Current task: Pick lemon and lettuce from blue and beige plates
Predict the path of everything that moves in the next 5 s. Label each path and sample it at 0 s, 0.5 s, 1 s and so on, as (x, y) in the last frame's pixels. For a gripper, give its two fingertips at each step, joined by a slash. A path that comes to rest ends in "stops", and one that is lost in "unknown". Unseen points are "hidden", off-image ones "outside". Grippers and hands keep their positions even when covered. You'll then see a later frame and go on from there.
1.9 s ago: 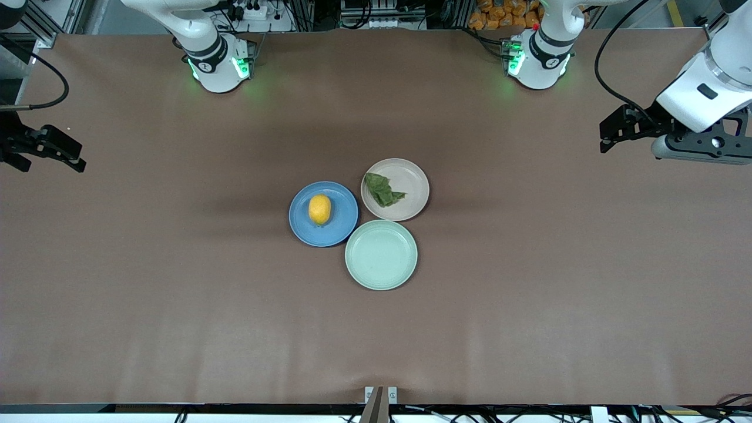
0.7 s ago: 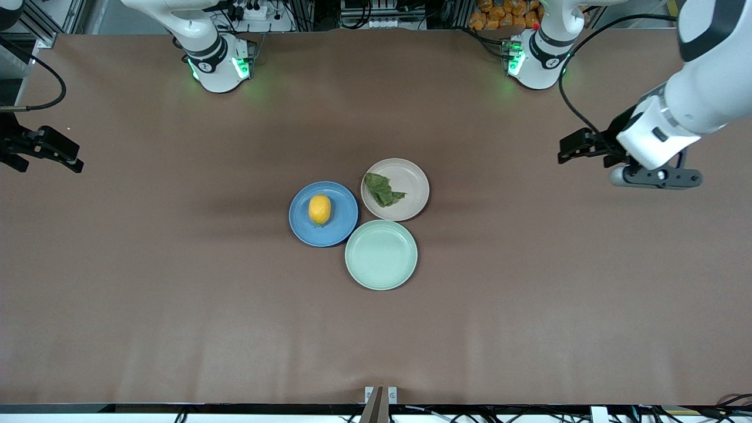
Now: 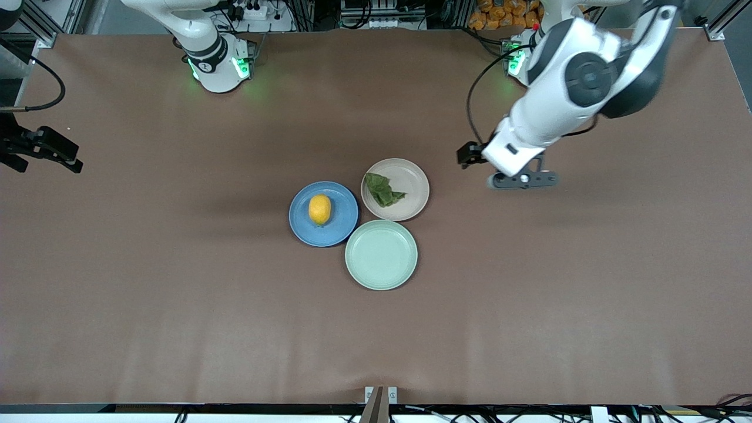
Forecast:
green lettuce leaf: (383, 190) (383, 190) (383, 190) (383, 190) (383, 190) (383, 191) (384, 191) (385, 192) (389, 195) (393, 197) (419, 211)
robot's left gripper: (464, 165)/(501, 164) (417, 172)/(451, 167) (400, 181)/(431, 174) (388, 187)/(418, 180) (377, 190)/(406, 183) (371, 194)/(400, 190) (367, 188)/(396, 184) (372, 189)/(390, 186) (381, 188)/(381, 188) (383, 190)/(384, 190) (401, 198)/(401, 198)
robot's right gripper: (28, 168)/(79, 169) (29, 168)/(79, 169) (29, 168)/(80, 169) (32, 167)/(82, 167) (35, 165)/(85, 165) (58, 159)/(107, 157) (89, 155)/(138, 151) (116, 153)/(164, 146) (142, 151)/(189, 146) (193, 164)/(237, 162) (219, 175)/(260, 175)

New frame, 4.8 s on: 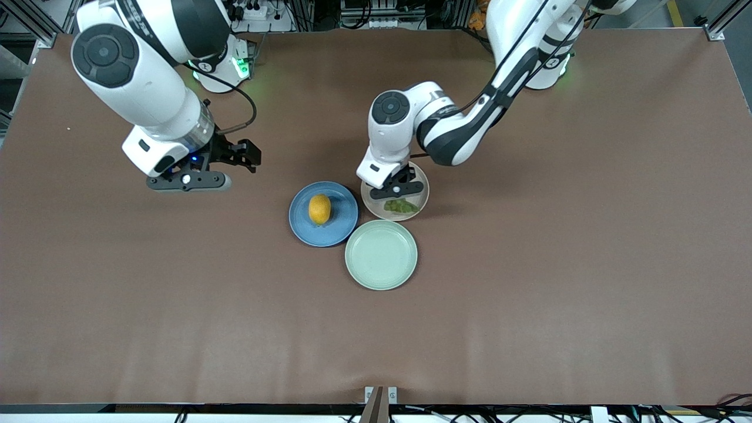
green lettuce leaf: (395, 199) (445, 225) (496, 251) (519, 263) stops
robot's left gripper: (389, 189)/(389, 189) (421, 211)/(421, 211) (478, 240)/(479, 240) (523, 257)/(524, 257) (521, 255)/(538, 256) (519, 254)/(558, 256) (527, 252)/(565, 253) (548, 235)/(585, 231) (552, 215)/(590, 211) (541, 199)/(579, 194) (554, 183)/(592, 179)
robot's right gripper: (210, 170)/(253, 168) (237, 180)/(275, 181) (270, 192)/(306, 196) (288, 203)/(321, 207) (297, 209)/(329, 213) (299, 208)/(330, 211) (303, 210)/(332, 213) (307, 210)/(336, 213) (308, 211)/(337, 213) (310, 211)/(337, 214) (315, 214)/(332, 215)

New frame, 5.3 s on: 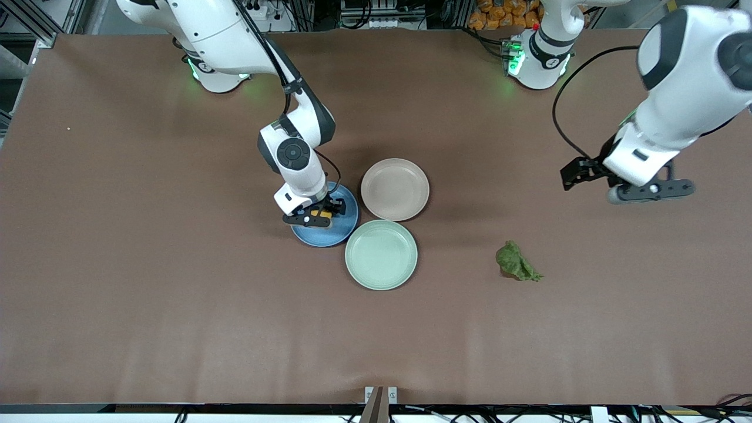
yellow lemon: (320, 210) (313, 216) (295, 223) (269, 229) (237, 230) (204, 227) (171, 223) (160, 219) (164, 215) (170, 214) (179, 221)
robot's left gripper: (566, 187)/(607, 183) (586, 179)/(632, 177) (598, 151)/(648, 155) (604, 143)/(655, 147) (603, 140)/(655, 144) (603, 139)/(655, 143) (602, 136)/(653, 140) (603, 136)/(654, 140) (604, 136)/(655, 140) (605, 136)/(657, 140) (608, 137)/(661, 141)
robot's right gripper: (315, 214)/(332, 215) (307, 217)/(325, 220) (290, 221)/(308, 223) (263, 229)/(283, 230) (228, 233)/(249, 232) (203, 237)/(224, 235) (166, 231)/(188, 228) (155, 219)/(176, 216) (163, 213)/(182, 211) (167, 215)/(186, 213) (175, 224)/(194, 222)

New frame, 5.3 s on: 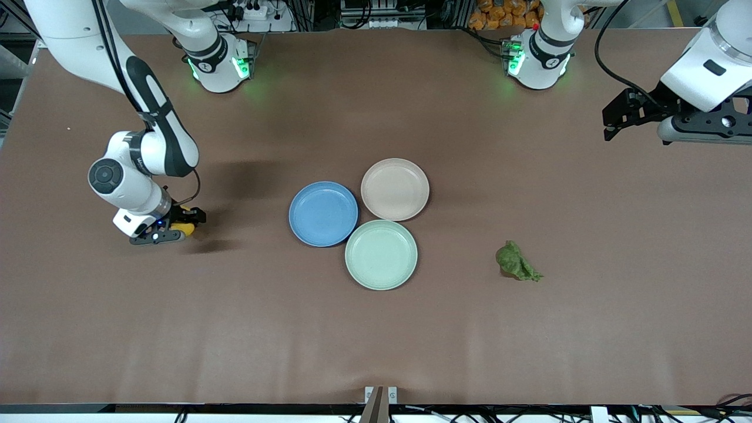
robot's right gripper: (178, 227)/(196, 225) (179, 231)/(197, 228) (172, 232)/(202, 229) (168, 234)/(199, 230) (155, 235)/(187, 231) (137, 221)/(172, 217) (119, 201)/(156, 197) (101, 189)/(142, 185) (70, 175)/(115, 171) (34, 169)/(86, 166) (28, 165)/(81, 163)

